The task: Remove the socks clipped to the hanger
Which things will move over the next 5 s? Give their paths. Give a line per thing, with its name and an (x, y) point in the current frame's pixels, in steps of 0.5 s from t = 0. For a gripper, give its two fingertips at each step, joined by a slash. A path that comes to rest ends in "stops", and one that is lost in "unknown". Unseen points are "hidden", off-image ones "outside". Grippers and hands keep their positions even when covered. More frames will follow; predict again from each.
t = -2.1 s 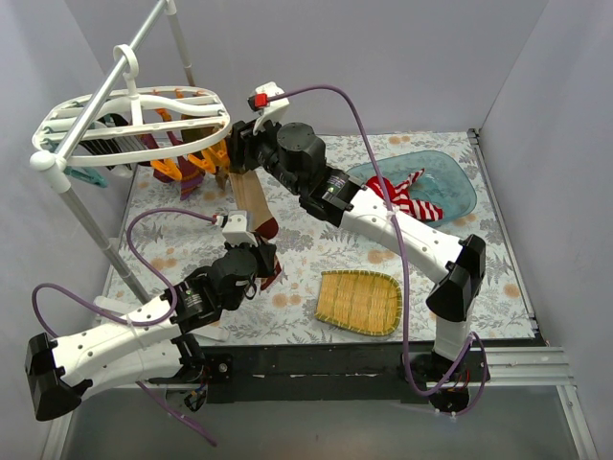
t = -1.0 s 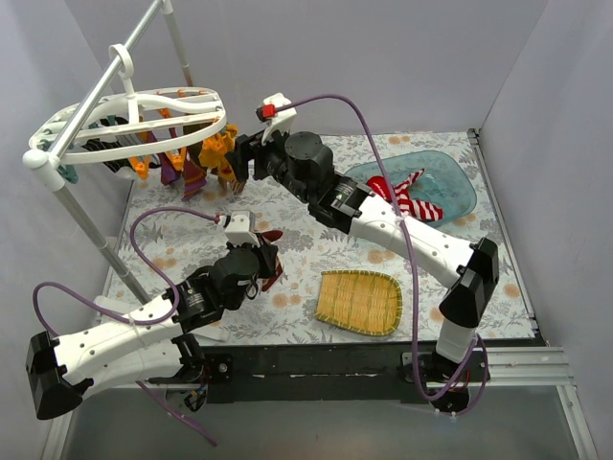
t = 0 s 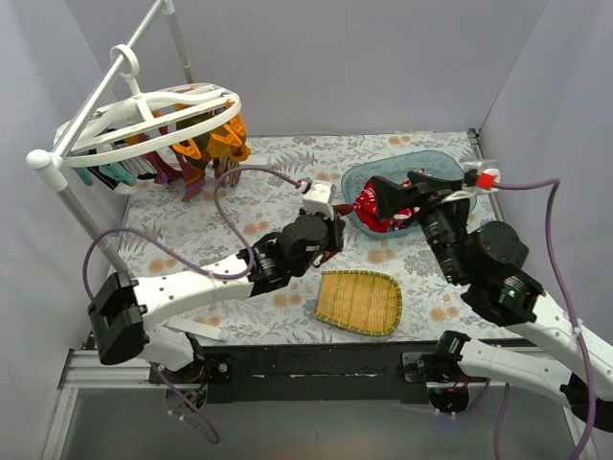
tan sock with dark red toe: (332, 230) (392, 206) (412, 191) (411, 194) (405, 198) hidden hidden (398, 198) stops
mustard yellow sock: (230, 142) (230, 143) (228, 148) (228, 149) (228, 149) (228, 149) (228, 149) (228, 149) (229, 149) (233, 151) (238, 160)
white round clip hanger: (147, 125) (146, 125) (138, 125) stops
robot's left gripper: (341, 221)/(343, 222) (403, 202)/(405, 203) (431, 175)/(433, 176) (410, 195)/(421, 200) (399, 190)/(420, 201) (378, 200)/(398, 211) (316, 242)/(337, 247) (274, 265)/(296, 262) (262, 271)/(285, 267) (261, 263)/(283, 259) (255, 239)/(274, 235)
robot's right gripper: (372, 176)/(405, 171) (405, 181)/(437, 178) (421, 174)/(453, 173) (419, 178)/(453, 177) (416, 179)/(450, 178) (376, 182)/(412, 179) (324, 169)/(352, 163) (249, 173)/(269, 157) (225, 142)/(240, 130) (241, 149)/(241, 149) (239, 148)/(239, 148)

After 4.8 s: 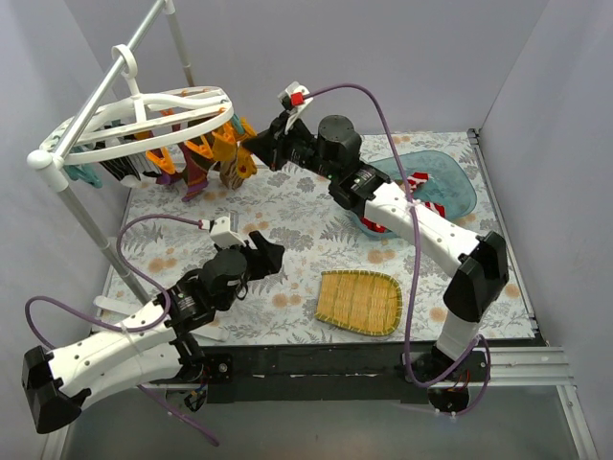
mustard yellow sock: (239, 154) (238, 166) (239, 170) stops
robot's left gripper: (261, 251)/(281, 246) (243, 232)/(264, 226) (228, 214)/(258, 208) (221, 186)/(252, 177) (243, 177)/(249, 176) (243, 178)/(245, 178) (244, 183)/(247, 183) (248, 184)/(250, 184) (251, 185)/(253, 185) stops
robot's right gripper: (243, 142)/(243, 142) (236, 160)/(236, 160) (237, 166)/(237, 166) (236, 167)/(236, 167) (236, 166)/(236, 166) (232, 172)/(245, 158) (231, 132)/(247, 119) (227, 141)/(243, 129) (222, 144)/(238, 131) (217, 144)/(231, 133) (213, 142)/(225, 132)

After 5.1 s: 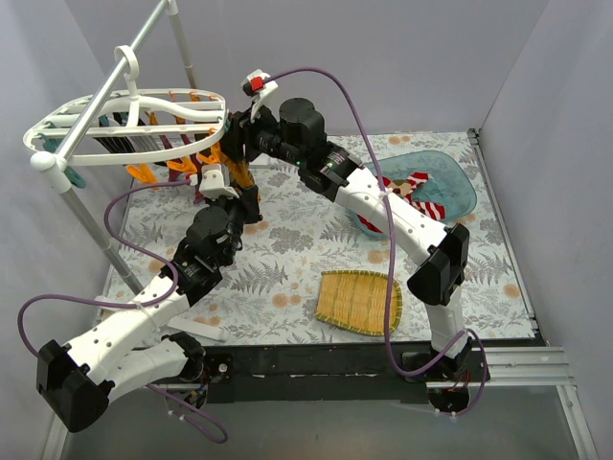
mustard yellow sock: (239, 172) (238, 175) (238, 180) (247, 197) (266, 211) (277, 218) (284, 214) (343, 186) (430, 180) (433, 202) (432, 203)
robot's left gripper: (253, 186)/(255, 186) (252, 188)/(254, 188) (251, 200)/(253, 199) (259, 210)/(261, 210) (277, 225)/(279, 225) (286, 230)/(288, 230) (292, 230)/(296, 230) (285, 220)/(308, 221) (286, 224)/(310, 225) (285, 224)/(310, 225) (273, 236)/(298, 233)
robot's right gripper: (213, 141)/(224, 133) (214, 137)/(219, 133) (214, 140)/(222, 134) (230, 161)/(253, 148) (261, 189)/(283, 180) (270, 193)/(288, 186) (283, 194)/(283, 194) (335, 168)/(335, 168) (436, 146)/(436, 146) (420, 194)/(440, 202) (400, 149)/(424, 156)

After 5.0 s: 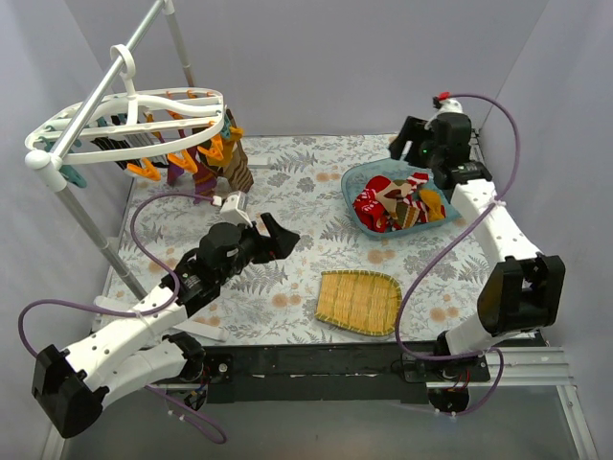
mustard yellow sock: (221, 149) (221, 149) (221, 149) (221, 150) (221, 158) (227, 161) (228, 166) (230, 170) stops
robot's left gripper: (272, 239)/(297, 236) (260, 273)/(284, 264) (254, 275)/(280, 265) (252, 274)/(277, 265) (249, 273)/(275, 264) (247, 261)/(272, 251) (233, 237)/(259, 226) (214, 209)/(249, 198) (209, 189)/(249, 180) (218, 181)/(246, 174) (232, 180)/(234, 180)
robot's right gripper: (390, 146)/(413, 152) (271, 151)/(289, 142) (230, 138)/(246, 122) (220, 135)/(235, 120) (217, 131)/(223, 125) (225, 130)/(229, 125) (220, 148)/(224, 143) (217, 142)/(221, 137) (217, 145)/(221, 140) (217, 145)/(221, 141) (214, 152)/(224, 141)

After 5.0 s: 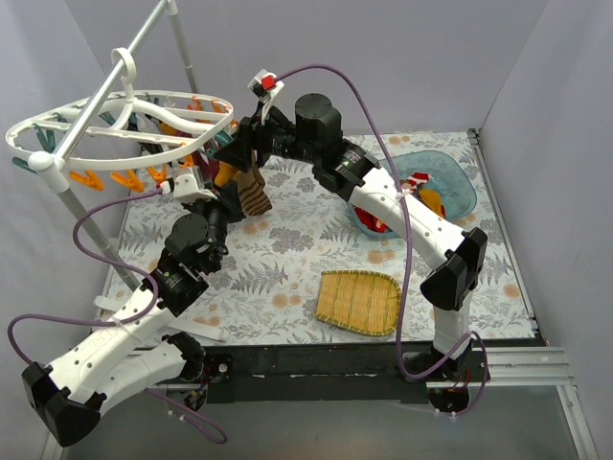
mustard yellow sock: (226, 173) (227, 178) (227, 183) (227, 186) (227, 186) (227, 186) (229, 189) (232, 195) (256, 196) (312, 196) (367, 196)
robot's left gripper: (231, 181)/(233, 180) (232, 190)/(234, 190) (234, 200)/(236, 200) (234, 204)/(236, 204) (235, 204)/(237, 204) (235, 205)/(237, 204) (236, 206)/(238, 206) (239, 217)/(241, 216) (243, 218)/(245, 218) (269, 219)/(271, 218) (352, 223)/(354, 224)
robot's right gripper: (214, 154)/(225, 141) (218, 150)/(234, 134) (222, 154)/(232, 137) (217, 154)/(226, 139) (212, 155)/(219, 143) (211, 146)/(215, 139) (213, 140)/(213, 140) (213, 141)/(214, 140) (224, 167)/(236, 153) (304, 165)/(329, 157) (384, 182)/(413, 179)

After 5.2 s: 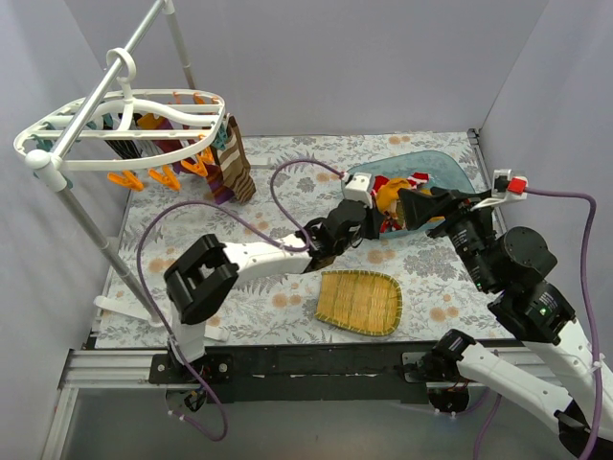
mustard yellow sock: (389, 195) (433, 190) (436, 196) (435, 202) (439, 205) (439, 205) (439, 205) hidden hidden hidden (439, 205)
robot's left gripper: (381, 215)/(383, 215) (423, 208)/(425, 209) (414, 192)/(437, 201) (400, 193)/(424, 203) (379, 203)/(402, 216) (372, 206)/(395, 221) (370, 198)/(394, 213) (342, 221)/(367, 233) (287, 249)/(314, 248) (257, 266)/(285, 258) (241, 292)/(268, 279)
robot's right gripper: (399, 188)/(428, 187) (411, 197)/(442, 196) (412, 201)/(443, 201) (409, 210)/(441, 209) (406, 217)/(437, 215) (405, 220)/(435, 217) (397, 222)/(427, 217) (363, 210)/(395, 203) (323, 171)/(350, 162) (274, 157)/(291, 146) (240, 169)/(254, 158)

